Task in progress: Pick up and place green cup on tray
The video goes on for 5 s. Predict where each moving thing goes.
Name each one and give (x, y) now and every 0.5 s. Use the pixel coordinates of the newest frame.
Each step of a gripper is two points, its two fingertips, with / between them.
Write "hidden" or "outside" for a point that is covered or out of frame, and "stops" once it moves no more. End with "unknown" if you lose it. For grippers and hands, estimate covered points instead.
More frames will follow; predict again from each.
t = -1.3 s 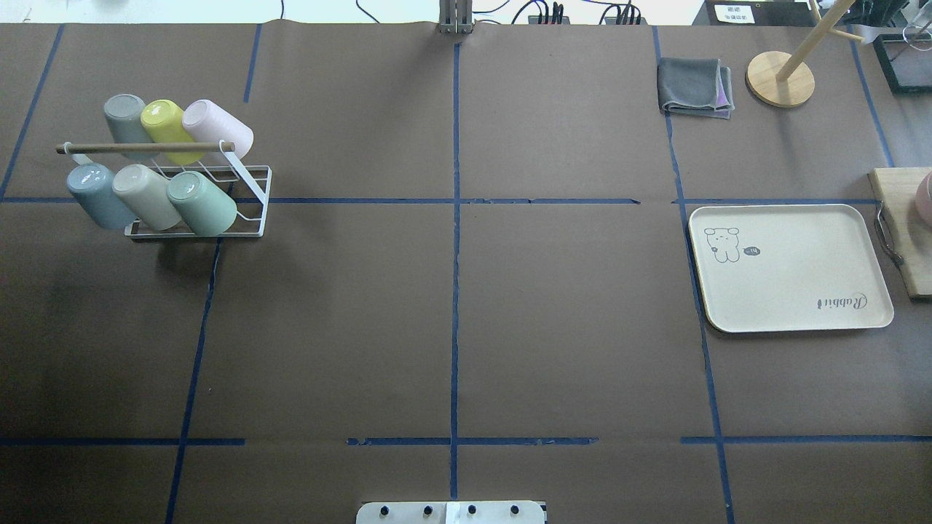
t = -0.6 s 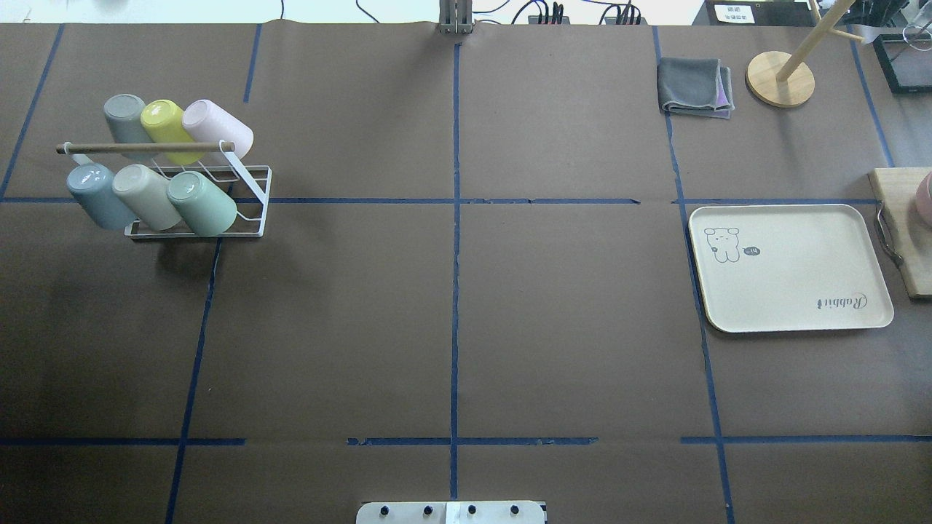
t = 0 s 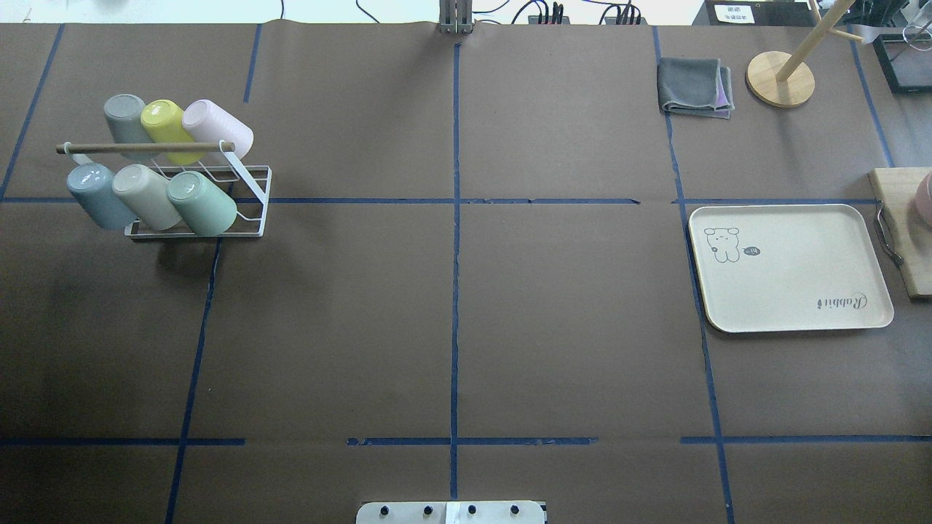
robot's right gripper: outside outside outside outside (920, 238)/outside (882, 269)/outside (870, 285)/(922, 291) (860, 290)/(909, 295) (859, 295)/(899, 298) (862, 296)/(894, 299) (867, 300)/(895, 303)

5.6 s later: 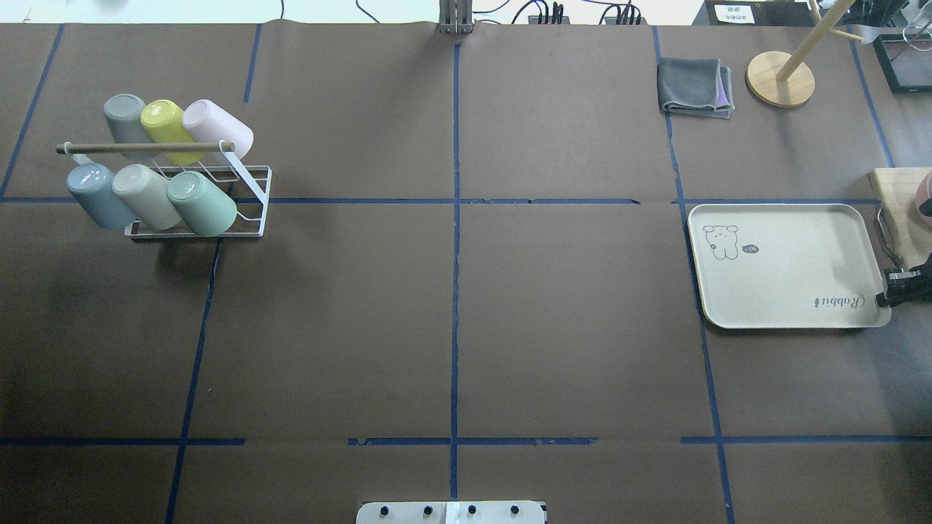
cream rectangular tray: (788, 266) (784, 253) (756, 224) (725, 192) (687, 164) (568, 178) (488, 221) (463, 254) (459, 270) (458, 276) (458, 280)
robot's right gripper: (874, 302)/(888, 303) (877, 296)/(879, 296) (882, 271)/(885, 271) (865, 244)/(868, 244) (787, 205)/(790, 206) (661, 218)/(663, 219) (578, 273)/(581, 274) (554, 304)/(557, 304) (553, 316)/(555, 317) (548, 317)/(558, 320) (539, 299)/(583, 310)

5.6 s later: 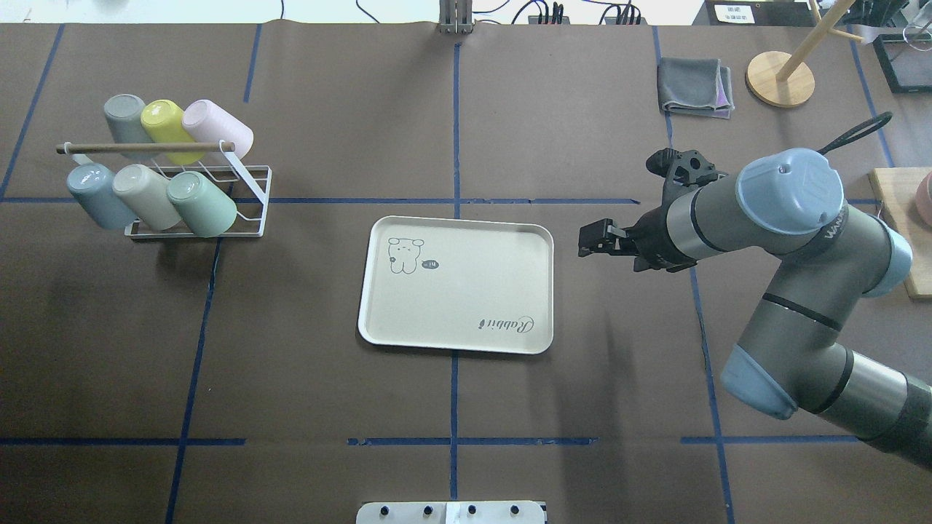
robot's left gripper: outside outside outside outside outside/(21, 168) (42, 116)/(58, 194) (115, 134)/(97, 204) (158, 149)/(112, 204) (195, 178)/(140, 221) (206, 190)/(149, 226) (226, 203)/(170, 236)
robot's right gripper: (582, 252)/(632, 265) (656, 225)/(712, 230) (751, 209)/(806, 209) (835, 207)/(891, 204) (895, 215)/outside (907, 219)/outside (911, 222)/outside stops

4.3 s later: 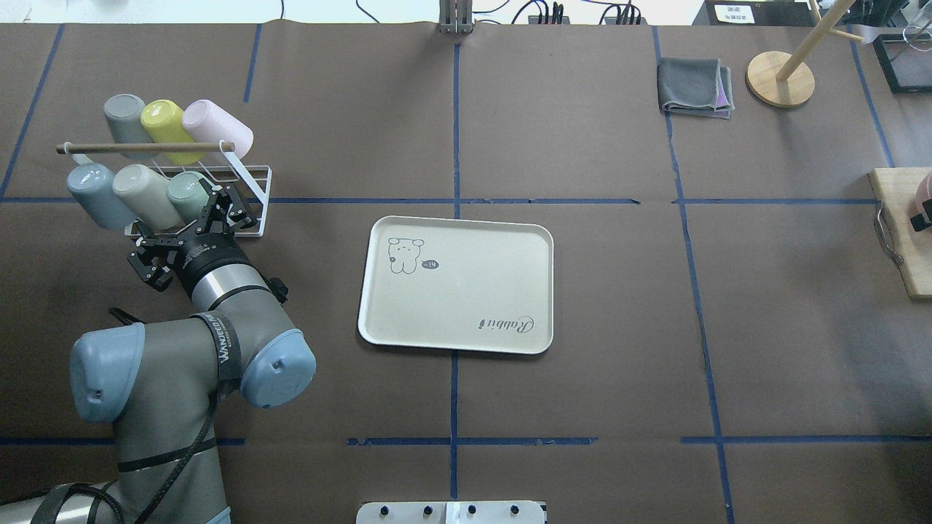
robot's left gripper: (203, 185)/(146, 224) (216, 198)/(160, 232) (233, 206)/(178, 239) (239, 204)/(186, 236) (232, 195)/(182, 227) (225, 189)/(175, 220) (221, 185)/(171, 217) (223, 188)/(174, 219) (221, 184)/(172, 214) (213, 175)/(167, 203) (204, 173)/(168, 195)

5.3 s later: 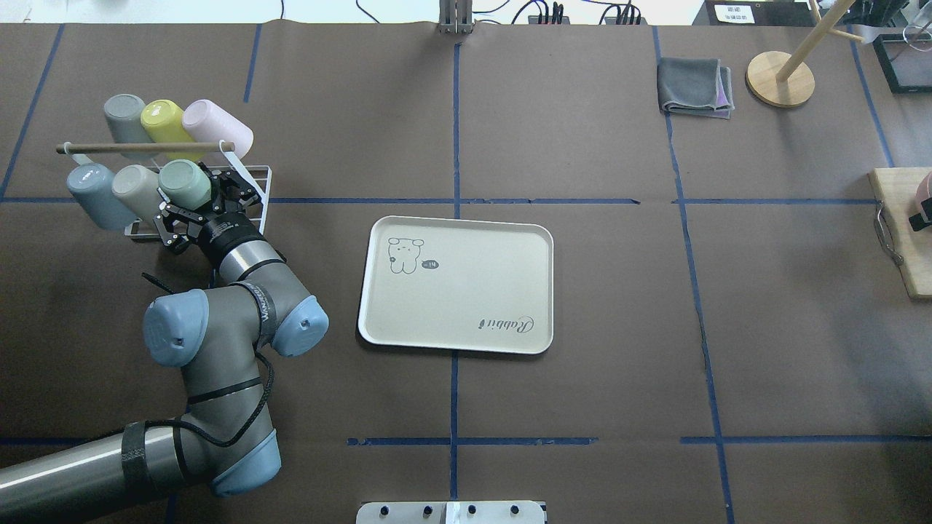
green cup: (186, 186) (184, 179) (180, 171) (167, 149) (143, 112) (181, 134) (234, 170) (302, 194) (351, 210) (386, 217) (404, 222)
robot's left gripper: (200, 168)/(164, 190) (200, 163)/(163, 185) (197, 154)/(158, 176) (185, 131)/(144, 154) (169, 86)/(127, 117) (189, 113)/(170, 157) (230, 154)/(237, 201) (291, 177)/(316, 217) (346, 196)/(378, 226) (374, 207)/(409, 231) (395, 210)/(428, 232)
robot's right gripper: (913, 226)/outside (914, 226)/outside (915, 227)/outside (916, 226)/outside (918, 224)/outside (921, 220)/outside (926, 217)/outside (930, 215)/outside outside stops

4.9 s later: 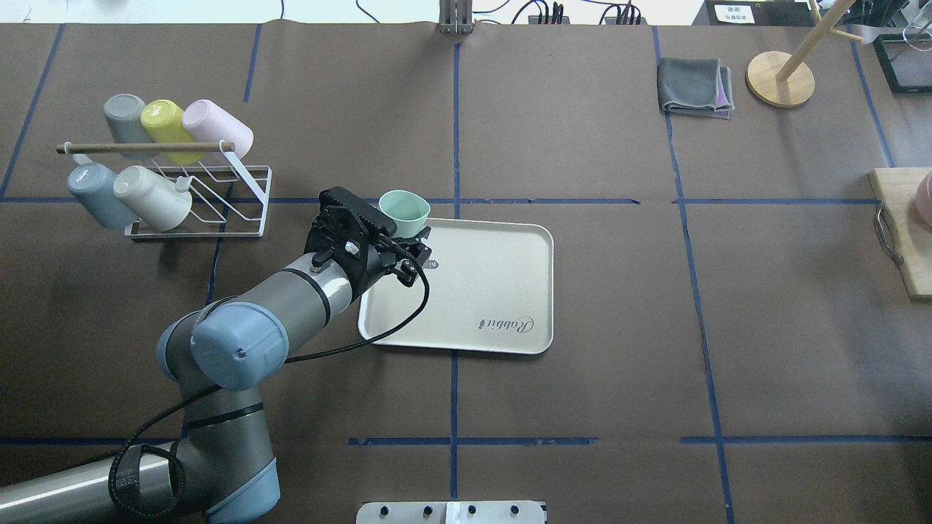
green cup: (403, 220) (408, 228) (430, 233) (446, 233) (459, 236) (462, 238) (462, 240) (456, 248) (455, 250) hidden hidden
robot's left gripper: (392, 209)/(426, 231) (398, 216)/(430, 237) (421, 221)/(454, 241) (440, 221)/(473, 239) (450, 223)/(483, 241) (453, 226)/(486, 244) (454, 226)/(487, 245) (444, 228)/(484, 251) (442, 226)/(488, 255) (462, 216)/(511, 248) (456, 174)/(509, 213)

